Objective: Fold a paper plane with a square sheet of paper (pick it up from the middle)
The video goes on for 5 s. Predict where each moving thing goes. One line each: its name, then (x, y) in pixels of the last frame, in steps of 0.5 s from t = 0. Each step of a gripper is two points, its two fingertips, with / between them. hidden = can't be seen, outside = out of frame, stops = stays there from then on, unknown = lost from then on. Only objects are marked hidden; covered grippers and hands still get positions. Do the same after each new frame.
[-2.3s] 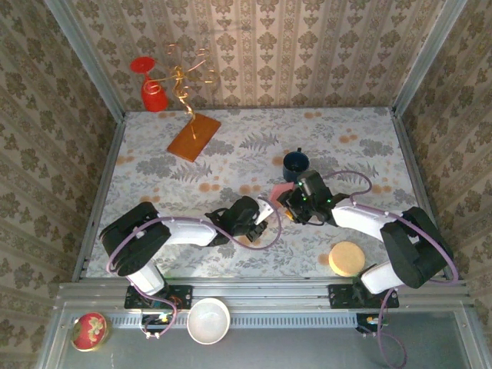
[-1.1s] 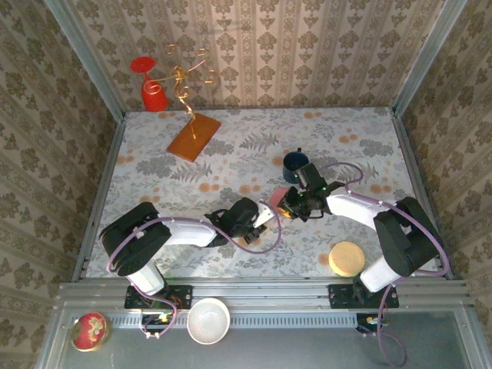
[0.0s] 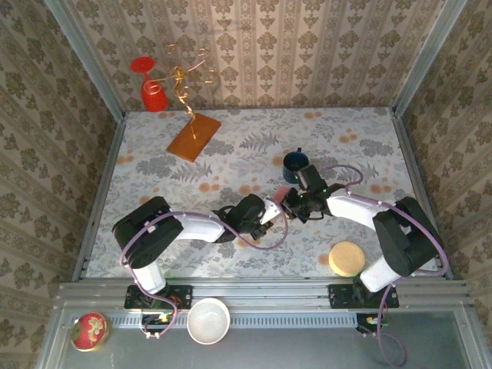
pink sheet of paper: (278, 204) (282, 207) (284, 208) (278, 207) (273, 206) (270, 206) stops
robot's left gripper: (268, 217)/(270, 221) (268, 220)/(269, 221) (268, 222)/(268, 222) (267, 219)/(267, 219) (263, 219)/(263, 219) (263, 221)/(263, 221) (264, 220)/(264, 220) (261, 221)/(263, 221) (259, 223)/(261, 223) stops
robot's right gripper: (281, 209)/(282, 210) (286, 203)/(297, 214) (297, 202)/(309, 214) (294, 204)/(307, 213) (280, 211)/(293, 218) (274, 209)/(286, 213) (272, 209)/(285, 213) (272, 210)/(286, 213) (273, 210)/(286, 213) (273, 209)/(286, 213) (279, 209)/(292, 213)

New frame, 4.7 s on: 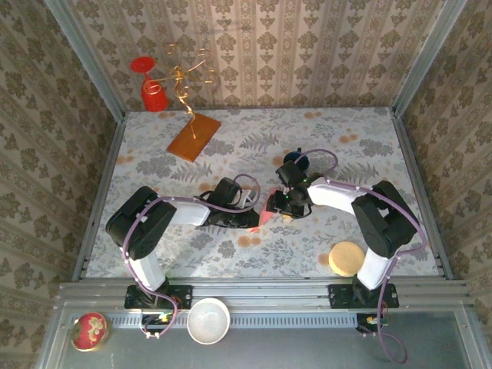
robot's right gripper: (273, 209)/(286, 212) (278, 208)/(292, 212) (276, 210)/(292, 213) (275, 210)/(291, 212) (270, 203)/(284, 205) (270, 206)/(282, 207) (266, 205)/(280, 205) (265, 205)/(281, 205) (265, 202)/(273, 203) (261, 207)/(266, 208) (259, 206)/(265, 208)

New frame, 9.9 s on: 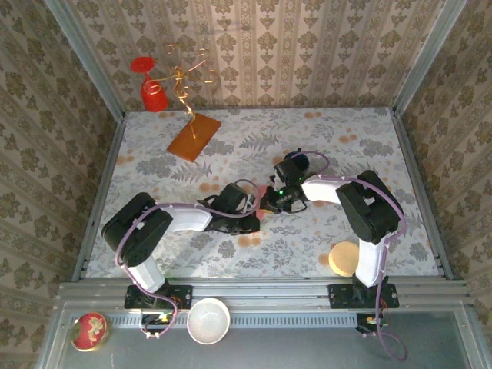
pink sheet of paper: (260, 205) (258, 207) (256, 209) (257, 211) (257, 211) (256, 212) (255, 213) (255, 214) (257, 216) stops
robot's left gripper: (259, 229)/(259, 229) (250, 235)/(250, 235) (252, 223)/(253, 223) (251, 226)/(251, 226) (251, 226)/(251, 226) (246, 230)/(247, 230) (257, 218)/(257, 218) (255, 223)/(255, 223) (253, 226)/(253, 226) stops
robot's right gripper: (262, 209)/(264, 209) (261, 209)/(263, 210) (259, 213)/(260, 214) (260, 212)/(261, 213) (262, 206)/(264, 206) (264, 206)/(266, 207) (263, 207)/(265, 207) (264, 209)/(265, 209) (273, 206)/(274, 207) (283, 196)/(285, 197) (262, 215)/(263, 215)

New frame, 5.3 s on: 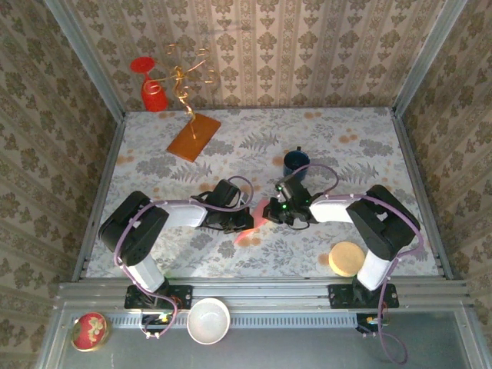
robot's left gripper: (253, 228)/(253, 228) (254, 227)/(254, 227) (252, 227)/(253, 227) (256, 222)/(256, 222) (255, 226)/(255, 226) (241, 243)/(241, 243) (216, 218)/(222, 217) (188, 209)/(206, 202) (183, 208)/(205, 200) stops
robot's right gripper: (266, 214)/(267, 214) (290, 201)/(290, 202) (269, 210)/(269, 211) (267, 212)/(268, 212) (266, 210)/(267, 211) (266, 210)/(267, 211) (260, 201)/(272, 204) (256, 208)/(273, 213) (254, 211)/(271, 216) (258, 213)/(269, 217) (265, 214)/(265, 214)

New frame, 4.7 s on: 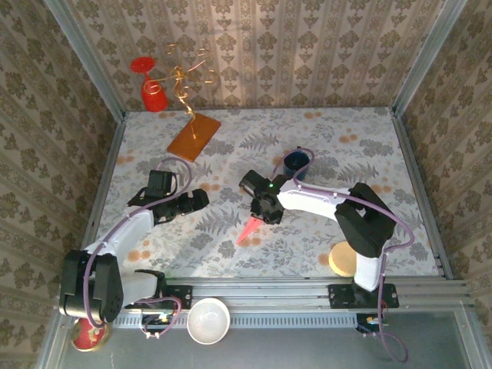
pink sheet of paper: (255, 219) (253, 217) (250, 215) (248, 213) (247, 212) (247, 212) (247, 212) (248, 208) (248, 207) (246, 208) (244, 209)
robot's left gripper: (183, 209)/(205, 200) (179, 207)/(200, 197) (189, 205)/(207, 196) (214, 216)/(226, 211) (227, 210)/(238, 206) (233, 207)/(244, 204) (234, 205)/(243, 202) (234, 207)/(234, 207) stops
robot's right gripper: (260, 214)/(268, 216) (262, 210)/(262, 210) (243, 204)/(244, 204) (256, 211)/(256, 211) (256, 211)/(256, 211) (256, 210)/(257, 211) (256, 210)/(257, 210) (260, 208)/(261, 208) (266, 206)/(266, 206) (257, 204)/(267, 205) (247, 216)/(257, 217)

